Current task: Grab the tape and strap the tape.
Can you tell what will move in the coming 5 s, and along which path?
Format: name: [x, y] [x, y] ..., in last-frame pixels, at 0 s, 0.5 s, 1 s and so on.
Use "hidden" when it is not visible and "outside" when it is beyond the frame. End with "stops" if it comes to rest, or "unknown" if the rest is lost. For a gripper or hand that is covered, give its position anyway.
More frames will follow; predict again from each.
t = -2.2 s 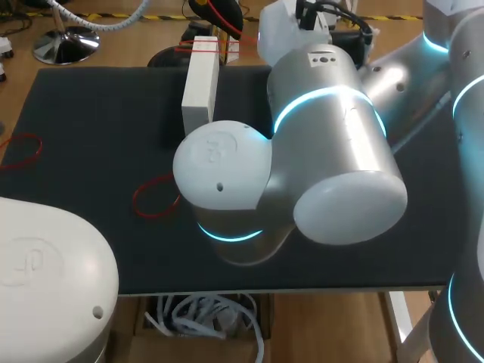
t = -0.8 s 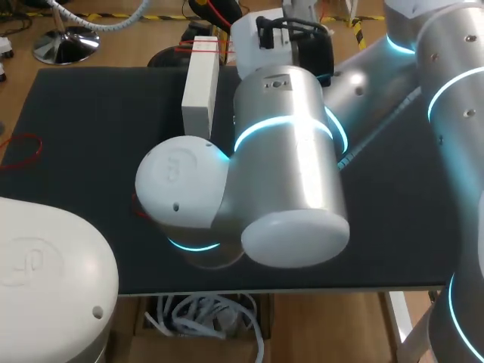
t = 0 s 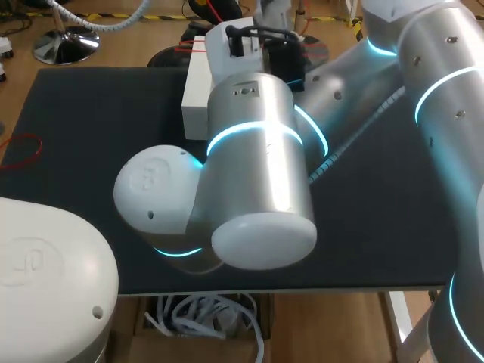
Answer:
red zip tie: [259, 17] [257, 18] [257, 18] [257, 18] [257, 18] [256, 18] [254, 18] [253, 18] [251, 18] stops

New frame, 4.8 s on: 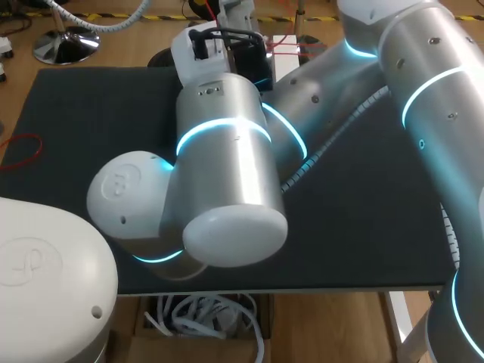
red zip tie: [249, 18] [248, 18] [247, 18] [248, 18] [250, 18] [252, 18] [255, 18] [254, 18] [252, 18] [223, 34] [170, 82]
robot's left gripper: outside outside outside outside outside outside outside outside outside [180, 15] [130, 69]

